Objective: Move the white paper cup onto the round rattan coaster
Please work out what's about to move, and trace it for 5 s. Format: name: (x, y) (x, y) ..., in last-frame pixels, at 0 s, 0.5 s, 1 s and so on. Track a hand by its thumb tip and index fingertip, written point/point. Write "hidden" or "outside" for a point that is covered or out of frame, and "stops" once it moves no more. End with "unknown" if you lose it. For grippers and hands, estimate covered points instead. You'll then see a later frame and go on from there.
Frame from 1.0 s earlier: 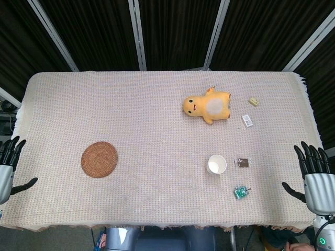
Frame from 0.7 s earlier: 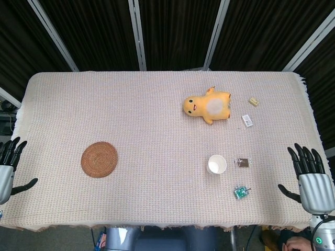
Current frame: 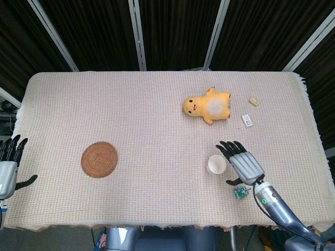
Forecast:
white paper cup: (216, 165) (216, 165) (207, 166) (176, 157) (153, 156) (154, 157) (154, 157) (154, 157) (154, 157) (151, 155) (131, 147)
left robot hand: (37, 176)/(27, 139) (36, 175)/(27, 138) (36, 175)/(26, 138) (33, 173)/(21, 135) (30, 170)/(17, 133) (31, 170)/(19, 132) (83, 164)/(90, 128) (146, 175)/(167, 150) (150, 169)/(169, 147) (147, 163)/(160, 144) (127, 155)/(138, 135)
right robot hand: (227, 181)/(216, 145) (220, 179)/(210, 146) (208, 174)/(202, 151) (177, 166)/(171, 144) (161, 165)/(153, 141) (176, 168)/(164, 133) (236, 162)/(228, 128) (256, 173)/(256, 136) (262, 169)/(265, 132) (264, 168)/(267, 131) (262, 170)/(264, 133)

